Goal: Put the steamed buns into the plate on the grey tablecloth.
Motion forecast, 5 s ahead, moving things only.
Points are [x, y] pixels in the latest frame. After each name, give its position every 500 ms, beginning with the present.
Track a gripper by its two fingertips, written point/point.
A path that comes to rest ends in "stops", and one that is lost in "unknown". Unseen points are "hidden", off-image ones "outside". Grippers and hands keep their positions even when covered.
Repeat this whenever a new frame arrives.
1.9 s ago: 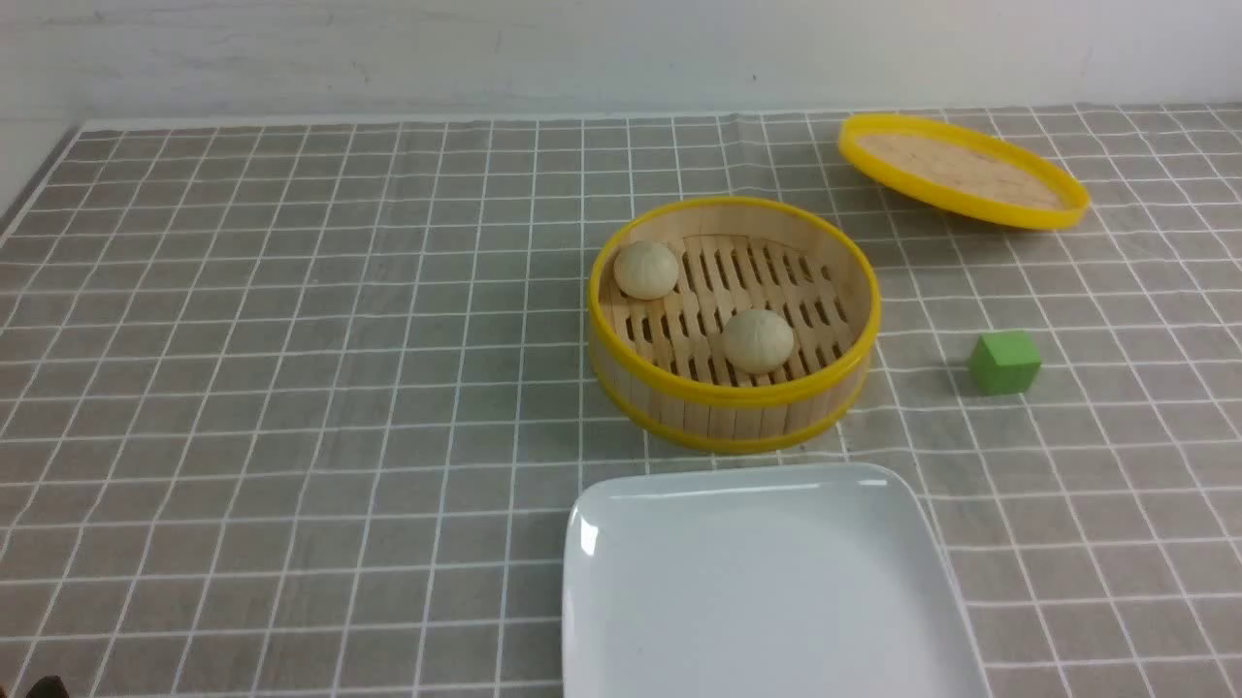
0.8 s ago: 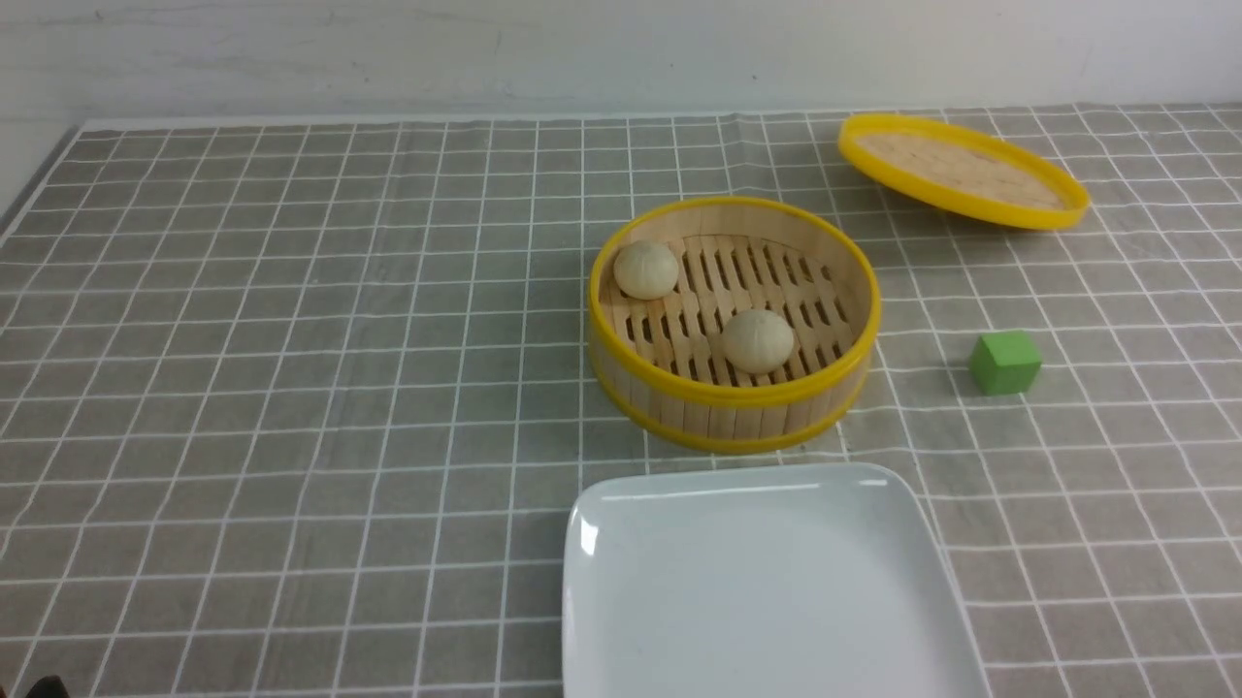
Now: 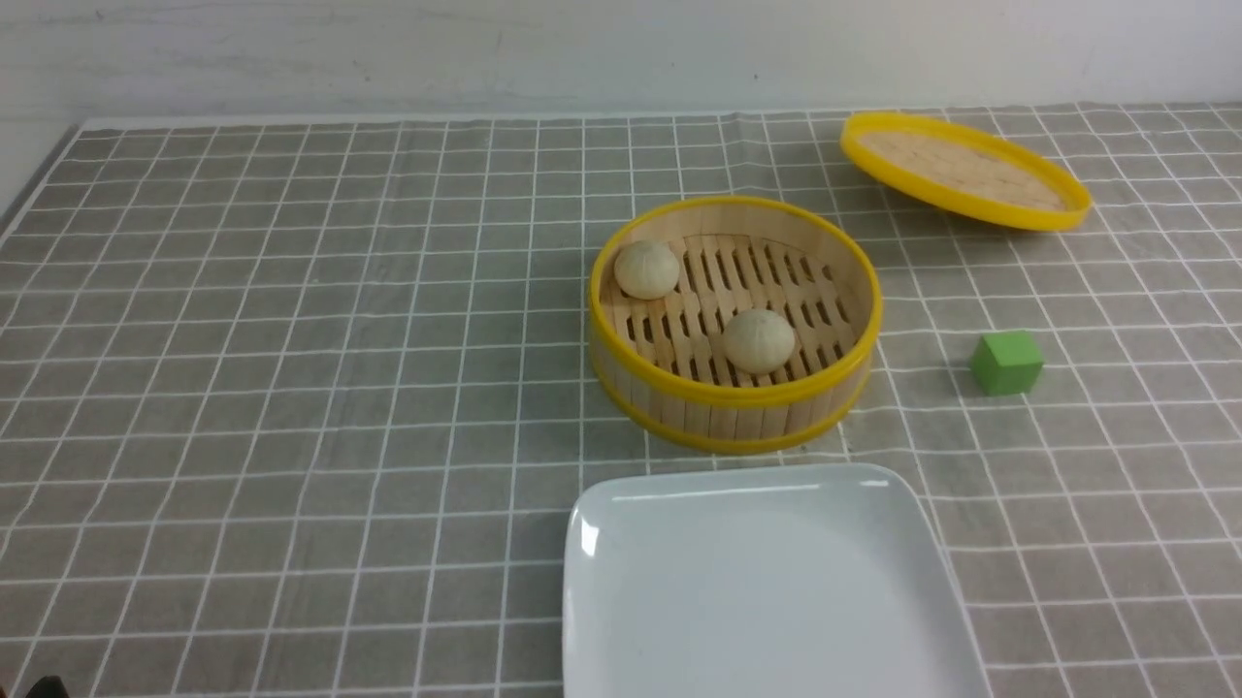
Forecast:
steamed bun: [759, 339] [759, 339] [759, 339] [760, 343] [824, 341] [900, 398] [868, 650] stops
robot's left gripper: outside outside outside outside outside outside outside outside/[146, 679] [108, 589]/[108, 588] [408, 384]/[409, 383] [648, 233]/[672, 233]
robot's right gripper: outside [1240, 601]/outside [904, 424]/[939, 417] [757, 316]/[794, 304] [783, 293]/[786, 291] [933, 410]/[938, 408] [859, 641]/[896, 623] [964, 540]/[975, 533] [1181, 580]/[1181, 580] [1229, 620]/[1231, 619] [1223, 615]/[1225, 613]

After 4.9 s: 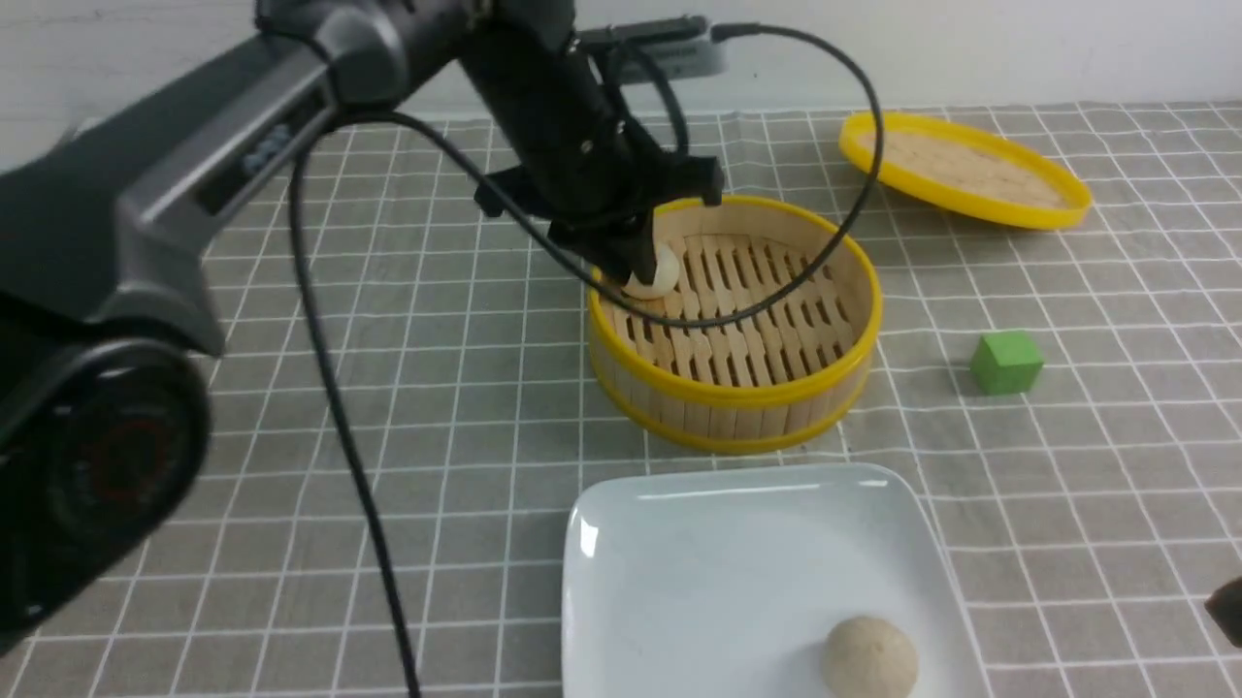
steamed bun: [646, 269] [646, 269] [647, 269] [652, 291] [660, 420] [694, 549] [718, 617] stops
robot's left gripper: [627, 273]/[647, 273] [660, 238]/[702, 238] [625, 284]/[665, 288] [664, 235]/[666, 236] [653, 330]/[656, 331] [694, 601]/[702, 604] [683, 559]/[749, 582] [615, 417]/[672, 441] [572, 407]/[575, 408] [571, 408]/[574, 410] [551, 402]/[556, 405]
robot's right gripper: [1225, 616]/[1228, 614] [1210, 598]/[1214, 594] [1203, 589]/[1208, 585] [1201, 593]/[1208, 587] [1201, 598]/[1210, 589] outside outside outside outside outside outside

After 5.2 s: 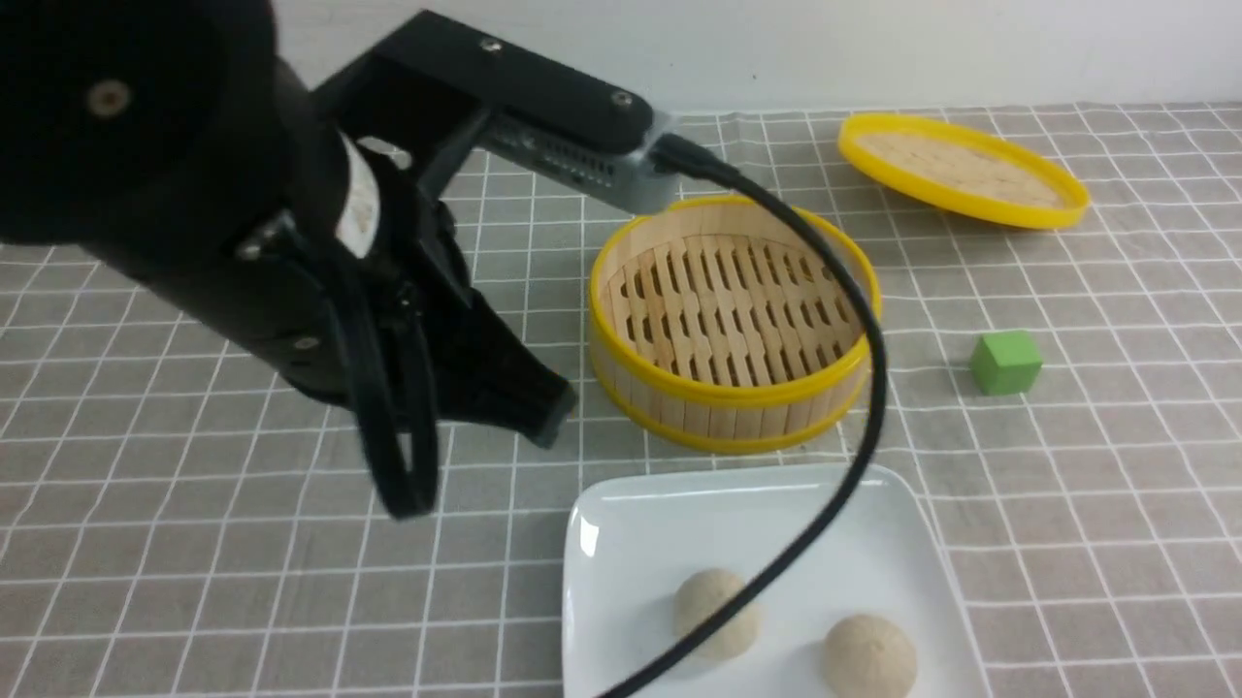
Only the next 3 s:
robot's left gripper: [448, 380]/[454, 384] [154, 500]/[160, 501] [341, 595]/[345, 597] [344, 590]/[349, 592] [131, 622]/[140, 623] outside outside

